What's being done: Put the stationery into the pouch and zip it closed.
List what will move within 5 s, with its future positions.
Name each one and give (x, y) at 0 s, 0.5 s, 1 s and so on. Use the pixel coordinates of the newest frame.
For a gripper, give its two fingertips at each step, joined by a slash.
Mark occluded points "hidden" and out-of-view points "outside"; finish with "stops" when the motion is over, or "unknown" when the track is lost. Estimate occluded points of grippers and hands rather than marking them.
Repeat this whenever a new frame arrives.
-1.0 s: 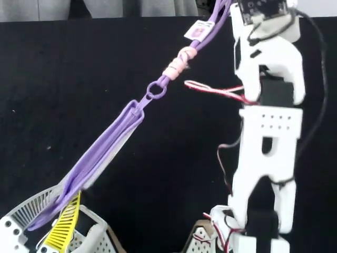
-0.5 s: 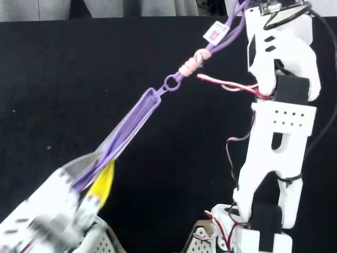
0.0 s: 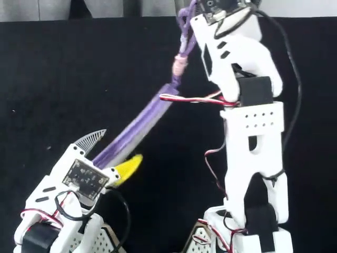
purple mesh zipper pouch: (134, 134) (160, 146) (149, 145) (143, 145) stops
left gripper: (106, 130)/(142, 155) (67, 125)/(112, 140) (30, 127)/(82, 127) (30, 132)/(83, 132) (31, 134)/(83, 133) (34, 138)/(85, 138) (34, 138)/(85, 139) (37, 142)/(86, 142) (38, 143)/(87, 143) (38, 139)/(78, 138) (39, 135)/(69, 134)
right gripper: (195, 8)/(202, 4) (160, 22)/(167, 18) (117, 34)/(124, 29) (110, 24)/(117, 19) (112, 16)/(118, 12) (116, 58)/(122, 54) (122, 86)/(128, 82) (135, 110)/(143, 106) (148, 117)/(163, 111) (177, 97)/(195, 92) (205, 77)/(226, 74)

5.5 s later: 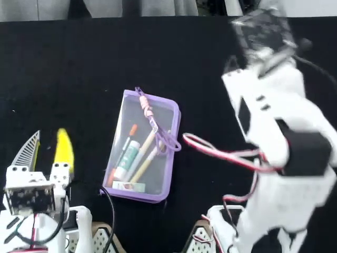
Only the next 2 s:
left gripper: (39, 130)/(60, 129) (48, 144)/(62, 142) (57, 157)/(65, 155) (61, 163)/(67, 162) (63, 168)/(69, 167)
right gripper: (233, 57)/(258, 55) (226, 101)/(244, 100) (218, 144)/(229, 144) (218, 159)/(226, 159) (220, 167)/(226, 166)

